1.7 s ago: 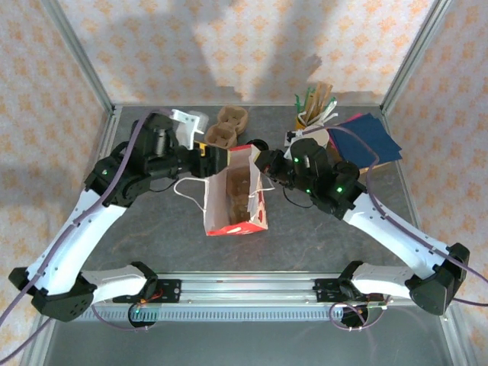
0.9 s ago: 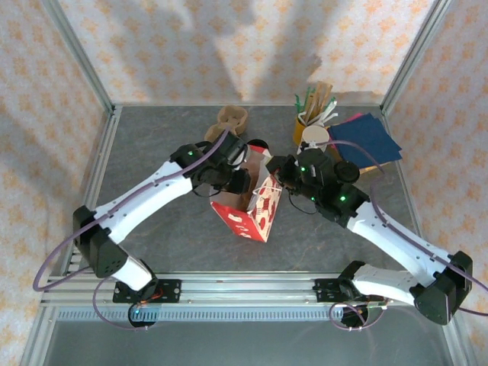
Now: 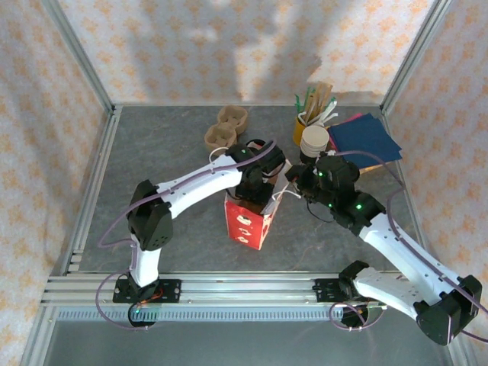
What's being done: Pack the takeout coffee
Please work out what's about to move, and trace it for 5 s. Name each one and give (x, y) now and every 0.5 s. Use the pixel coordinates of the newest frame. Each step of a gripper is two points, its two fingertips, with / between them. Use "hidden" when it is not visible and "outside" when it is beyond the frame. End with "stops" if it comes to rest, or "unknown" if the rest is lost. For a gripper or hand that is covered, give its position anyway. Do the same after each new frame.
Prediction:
brown pulp cup carrier: (255, 206) hidden hidden hidden hidden hidden (254, 208) (254, 208) (253, 204) (257, 196) (255, 199)
robot's left gripper: (257, 201)/(259, 202) (254, 210)/(255, 211) (253, 216)/(254, 217) (252, 222)/(252, 222) (250, 226)/(251, 226) (254, 218)/(254, 218) (261, 198)/(261, 198) (260, 177)/(261, 177) (206, 120)/(208, 120) (176, 134)/(183, 132) (176, 137)/(188, 134)
robot's right gripper: (287, 172)/(287, 172) (288, 173)/(288, 174) (289, 174)/(289, 174) (290, 174)/(290, 174) (290, 173)/(290, 173) (289, 173)/(289, 173) (289, 172)/(289, 173) (289, 173)/(289, 173) (280, 170)/(280, 170) (281, 171)/(281, 171) (273, 176)/(273, 176)

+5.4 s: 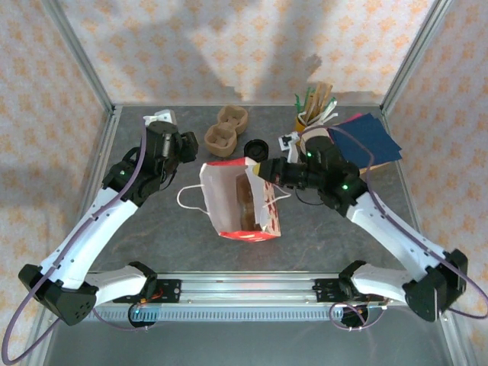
red and white paper bag: (241, 201) (236, 197) (225, 189) (229, 188) (237, 185) (235, 178) (239, 173) stops
brown pulp cup carrier: (252, 204) (248, 203) (226, 197) (237, 202) (239, 203) (236, 198) (239, 188) stops
robot's left gripper: (178, 140)/(190, 137) (175, 142)/(187, 138) (170, 142)/(183, 138) (169, 142)/(182, 138) (169, 143)/(181, 139) (169, 143)/(181, 139) (168, 143)/(180, 139) (167, 143)/(180, 138) (162, 141)/(176, 137) (141, 133)/(165, 124) (149, 139)/(179, 133)
robot's right gripper: (254, 170)/(255, 171) (242, 162)/(243, 163) (239, 155)/(239, 155) (246, 153)/(246, 153) (260, 148)/(260, 148) (258, 141)/(258, 141) (259, 140)/(259, 140) (259, 133)/(263, 138) (272, 122)/(283, 128) (302, 106)/(318, 114) (327, 132)/(353, 141)

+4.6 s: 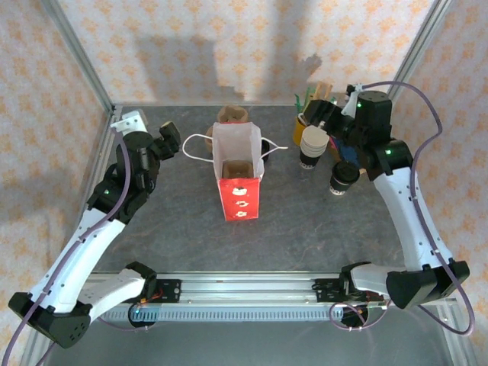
black lidded coffee cup: (343, 178) (343, 178) (343, 178) (343, 178) (343, 178) (342, 177) (334, 178) (306, 184) (292, 186) stops
robot's left gripper: (141, 134)/(167, 125) (151, 137)/(182, 132) (162, 134)/(192, 132) stops
robot's right gripper: (308, 108)/(327, 117) (329, 139)/(355, 148) (334, 165)/(361, 173) (334, 170)/(358, 176) (336, 167)/(358, 173) (336, 168)/(357, 174) (333, 170)/(350, 175) (299, 176)/(317, 178) (286, 178)/(304, 179) (284, 179)/(304, 180) (281, 179)/(303, 181)

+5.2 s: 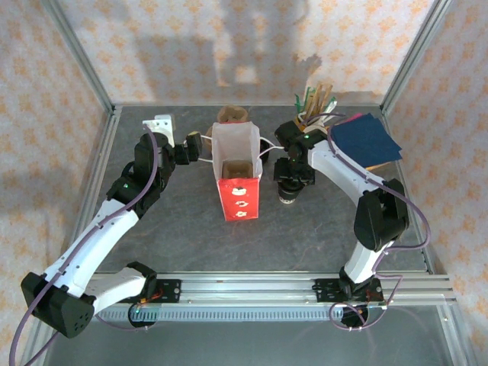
black lidded coffee cup: (289, 187) (292, 182) (295, 153) (284, 123) (255, 129) (239, 145) (237, 154) (239, 158) (239, 164) (237, 170) hidden
robot's left gripper: (163, 135)/(193, 134) (162, 136)/(192, 134) (161, 136)/(192, 134) (161, 136)/(192, 135) (162, 139)/(192, 137) (151, 141)/(181, 138) (157, 166)/(184, 163) (190, 183)/(208, 182) (206, 188)/(222, 190) stops
robot's right gripper: (281, 179)/(303, 181) (283, 179)/(301, 181) (288, 145)/(307, 148) (287, 112)/(306, 116) (245, 123)/(265, 124) (234, 141)/(253, 141) (232, 150)/(251, 149) (233, 154)/(252, 152) (231, 163)/(250, 160) (229, 169)/(247, 166) (231, 172)/(249, 169)

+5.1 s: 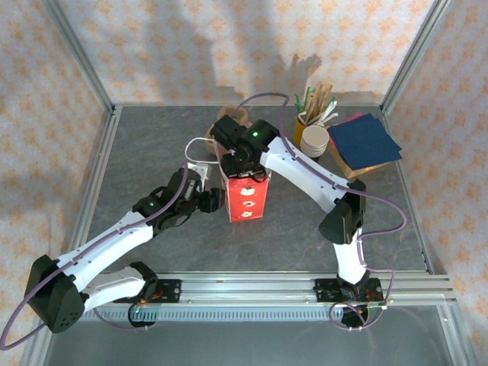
robot's left gripper: (205, 190)/(222, 193) (207, 192)/(223, 195) (207, 191)/(223, 195) (207, 191)/(223, 195) (217, 194)/(233, 199) (215, 193)/(232, 198) (213, 191)/(229, 196) stops
robot's right gripper: (231, 174)/(249, 170) (232, 173)/(250, 170) (230, 174)/(247, 171) (233, 178)/(249, 175) (237, 181)/(253, 178) (241, 187)/(258, 182) stops

